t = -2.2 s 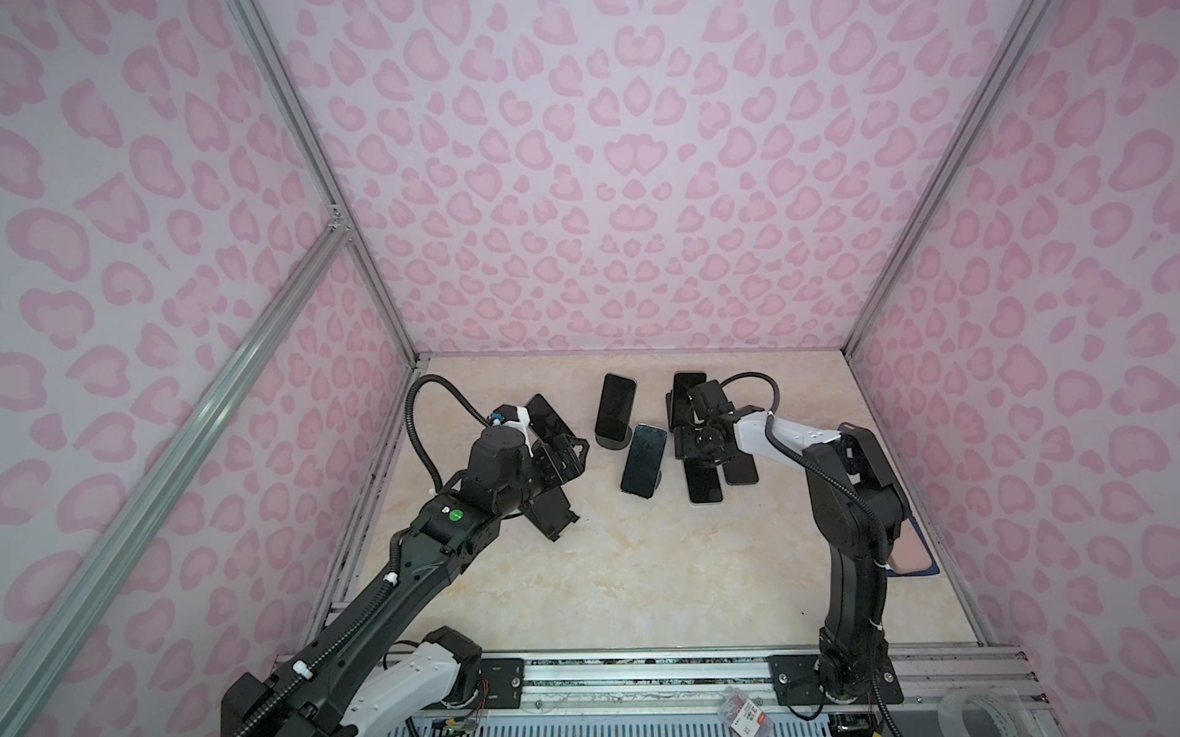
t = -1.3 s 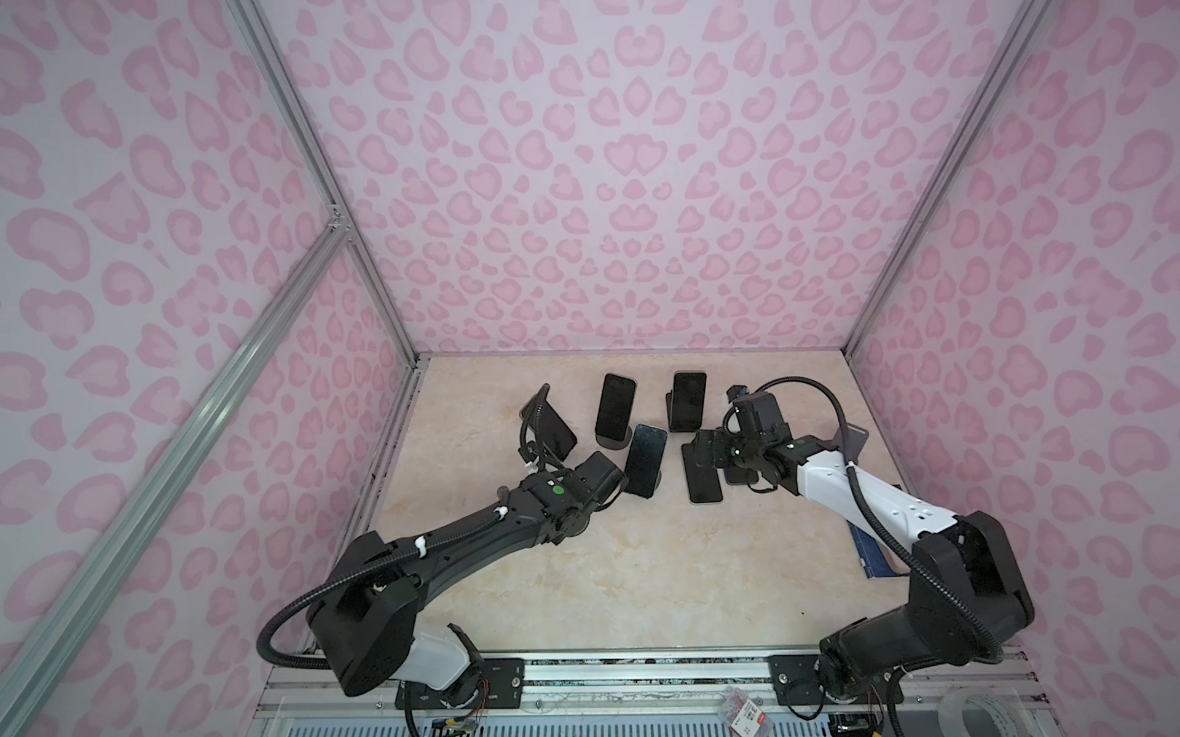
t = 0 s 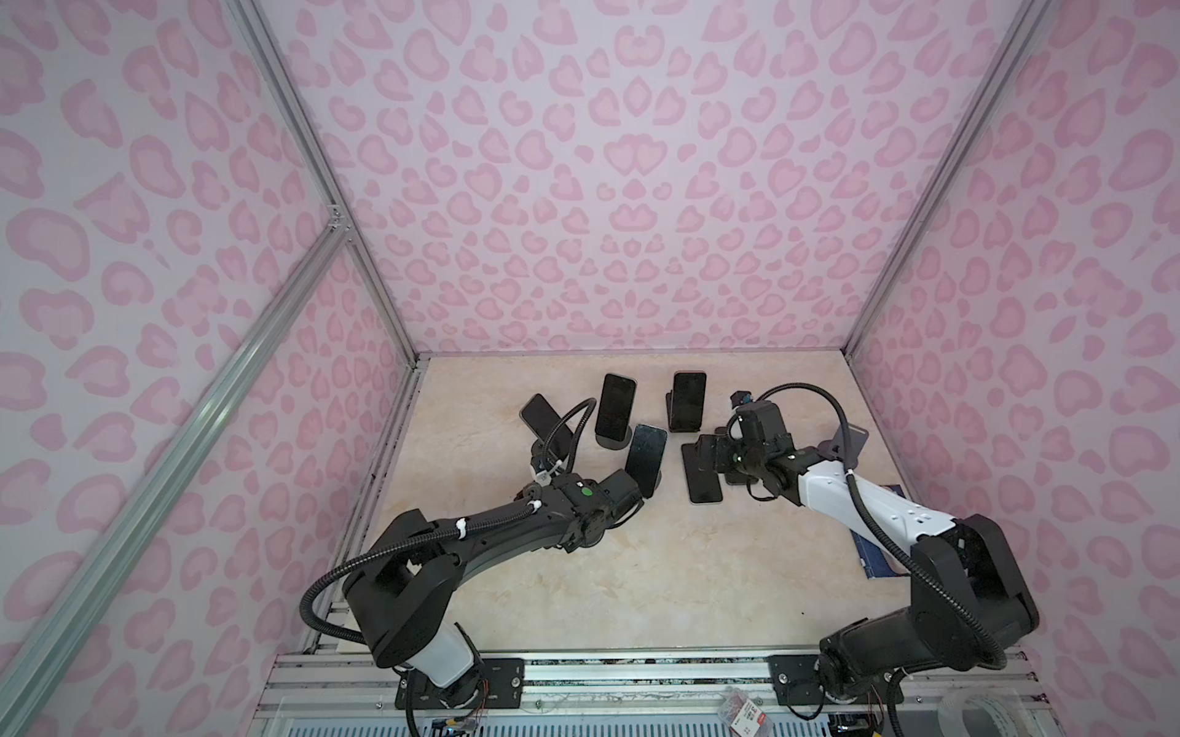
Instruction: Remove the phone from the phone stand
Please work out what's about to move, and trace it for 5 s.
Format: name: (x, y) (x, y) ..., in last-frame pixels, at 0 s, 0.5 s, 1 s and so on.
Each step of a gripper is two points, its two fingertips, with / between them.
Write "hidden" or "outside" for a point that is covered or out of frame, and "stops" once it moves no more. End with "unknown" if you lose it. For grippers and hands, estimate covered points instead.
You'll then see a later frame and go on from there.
robot's left gripper: (528, 522)/(571, 501) (528, 521)/(569, 499) (530, 518)/(558, 501) (495, 495)/(524, 474) (448, 463)/(470, 437) (447, 470)/(466, 444) (449, 470)/(474, 439) (439, 456)/(468, 416) (453, 408)/(482, 371) (522, 398)/(556, 378) (550, 408)/(582, 391)
robot's right gripper: (695, 448)/(737, 448) (694, 447)/(736, 448) (694, 448)/(735, 448) (694, 448)/(734, 448) (695, 446)/(734, 447) (695, 448)/(732, 449) (695, 446)/(735, 447) (702, 445)/(744, 448) (745, 433)/(788, 447) (735, 434)/(783, 447) (734, 445)/(783, 459)

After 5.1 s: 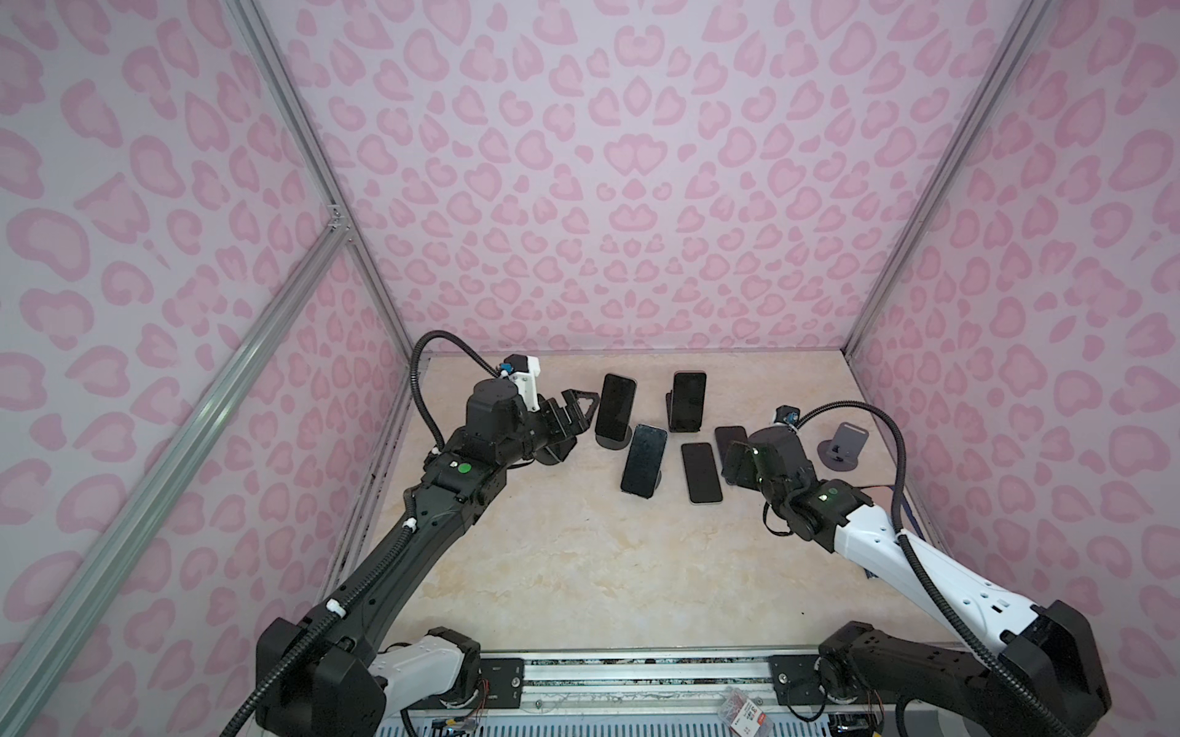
robot's left gripper: (563, 411)/(598, 398) (613, 424)/(660, 435) (629, 423)/(673, 437) (630, 427)/(672, 442) (630, 431)/(672, 445) (628, 431)/(671, 444) (630, 434)/(668, 445) (631, 436)/(667, 446) (634, 436)/(667, 447) (632, 437)/(665, 447) (629, 428)/(664, 438)

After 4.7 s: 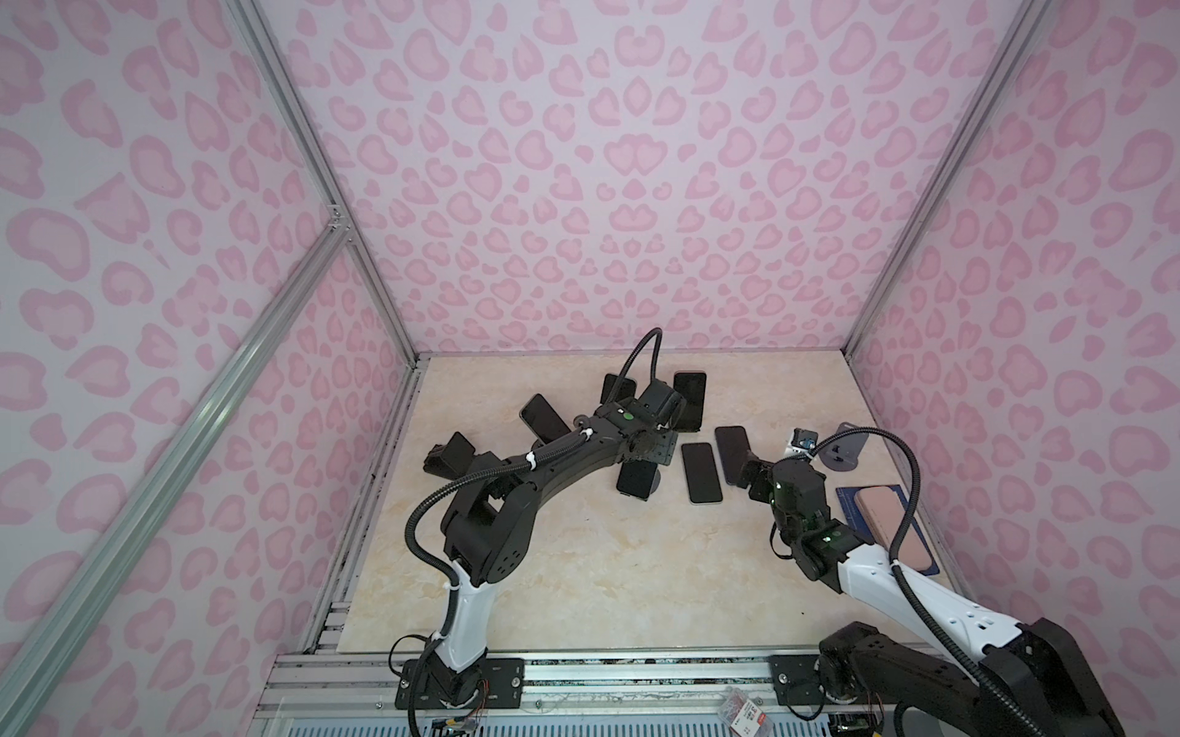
dark blue-black smartphone: (640, 462) (632, 462) (600, 518) (592, 548) (589, 561) stops
robot's left gripper: (633, 436)/(666, 447) (622, 432)/(658, 440) (584, 494)/(621, 497) (576, 525)/(613, 524) (577, 537)/(614, 538) (573, 544)/(609, 545) (573, 546)/(609, 545) (573, 546)/(611, 544) (576, 540)/(615, 538) (582, 468)/(629, 467) (507, 399)/(564, 392)
robot's right gripper: (747, 454)/(794, 465) (747, 453)/(795, 464) (746, 453)/(794, 464) (746, 452)/(793, 463) (745, 452)/(792, 463) (744, 454)/(791, 464) (746, 452)/(793, 463) (746, 452)/(793, 463) (746, 452)/(792, 464) (741, 455)/(788, 465) (680, 442)/(730, 444)

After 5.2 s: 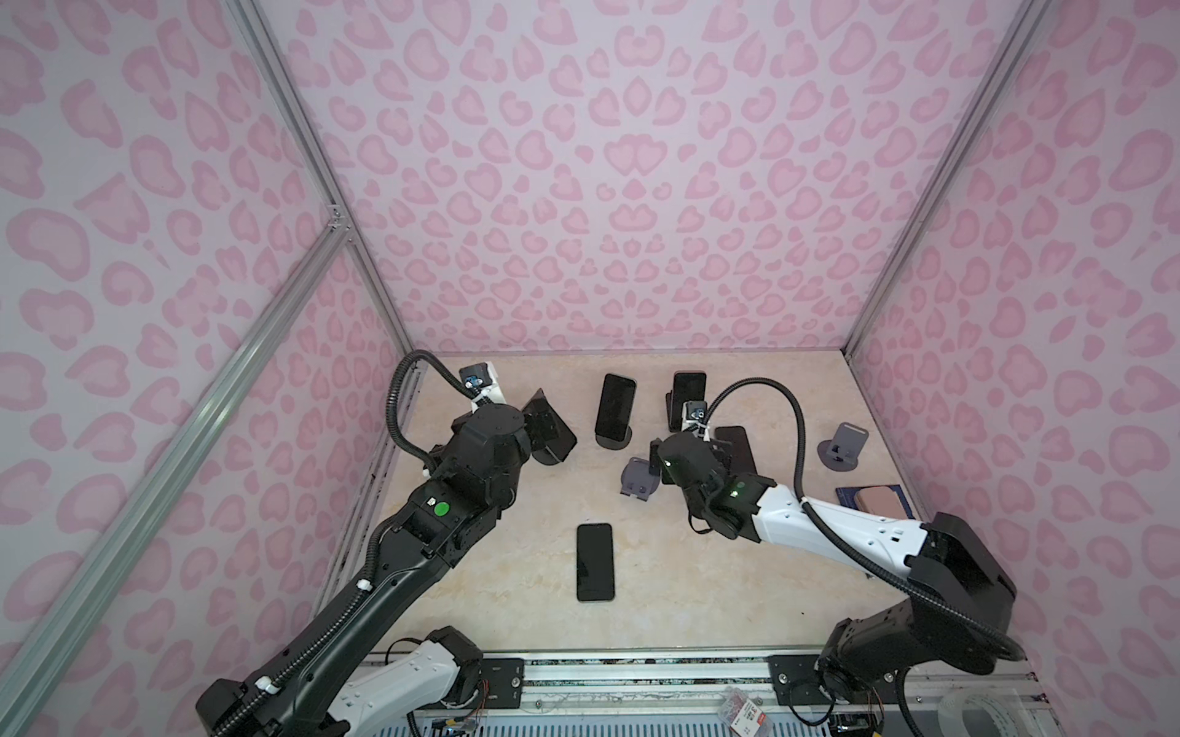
gray round-base phone stand: (640, 479) hidden (640, 479) (640, 479) (640, 479) hidden hidden (640, 481) (660, 466) (706, 442) (788, 419)
robot's left gripper: (488, 406)/(543, 392) (485, 412)/(535, 392) (489, 413)/(539, 393) (497, 415)/(546, 395) (499, 416)/(547, 396) (504, 417)/(551, 398) (505, 418)/(553, 400) stops
robot's right gripper: (658, 441)/(707, 441) (607, 429)/(654, 431) (605, 429)/(650, 433) (614, 447)/(658, 452) (626, 463)/(668, 469) (629, 472)/(671, 469) (625, 476)/(660, 467) (629, 475)/(658, 469) (632, 472)/(657, 466) (704, 439)/(732, 440) (785, 407)/(812, 414)

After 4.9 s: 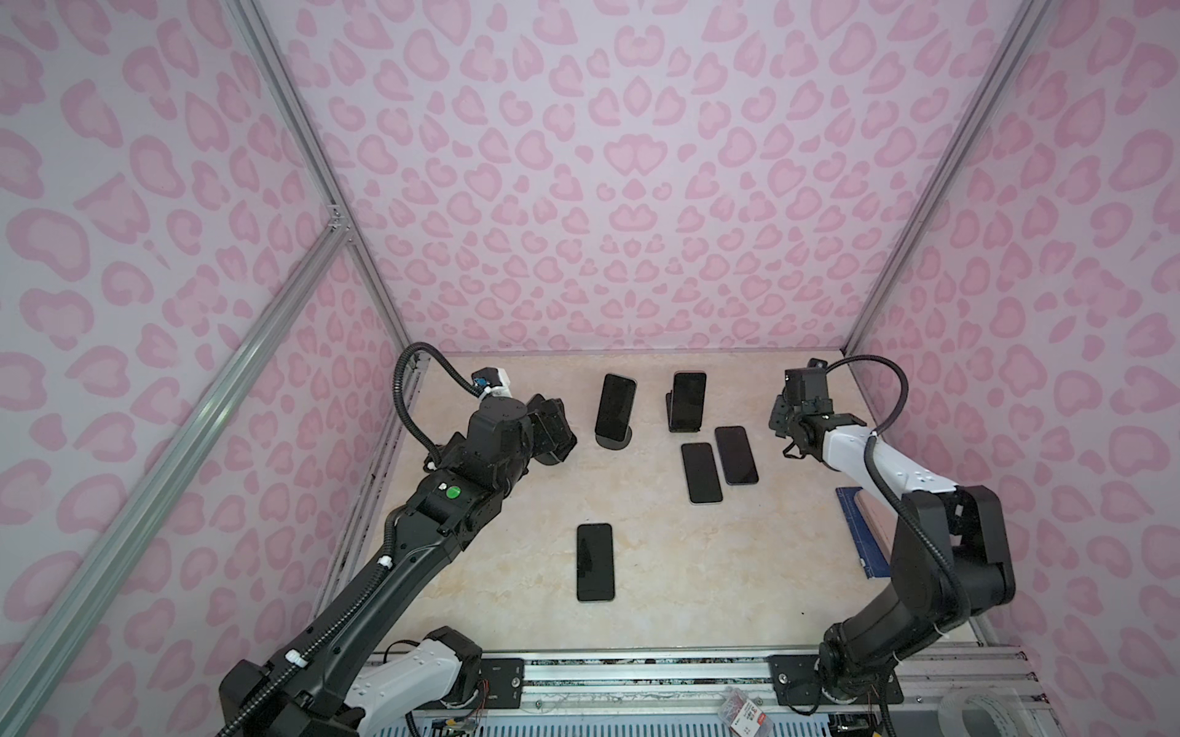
robot's right gripper: (781, 410)/(808, 417) (784, 418)/(809, 424) (774, 414)/(806, 423) (775, 387)/(819, 397) (747, 392)/(793, 398) (768, 409)/(822, 418) (786, 427)/(840, 438) (752, 428)/(799, 434) (700, 378)/(747, 380) (673, 352)/(716, 351) (669, 365)/(712, 364)

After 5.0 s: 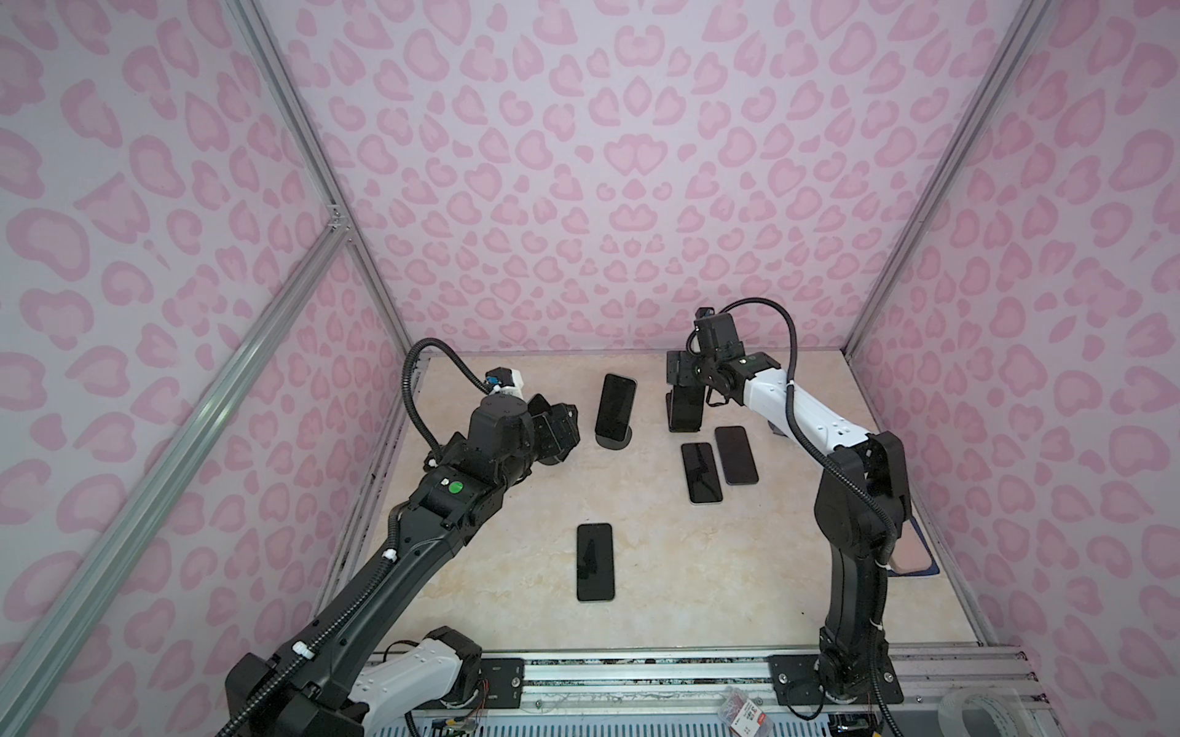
black smartphone: (688, 402) (688, 402) (688, 402) (688, 400) (688, 393) (686, 397) (684, 418) (675, 447) (656, 486) (647, 518) (649, 544)
robot's left gripper: (530, 423)/(575, 409) (531, 423)/(575, 409) (532, 424)/(576, 409) (531, 424)/(576, 409) (531, 423)/(575, 409) (530, 422)/(575, 408) (542, 426)/(585, 413) (558, 432)/(598, 421) stops
robot's right gripper: (669, 365)/(712, 364) (667, 374)/(709, 374) (669, 375)/(705, 377) (672, 376)/(702, 377) (671, 373)/(701, 373) (669, 370)/(702, 368) (666, 397)/(701, 393) (658, 434)/(693, 428) (637, 470)/(671, 463) (627, 498)/(659, 492) (625, 513)/(657, 509)

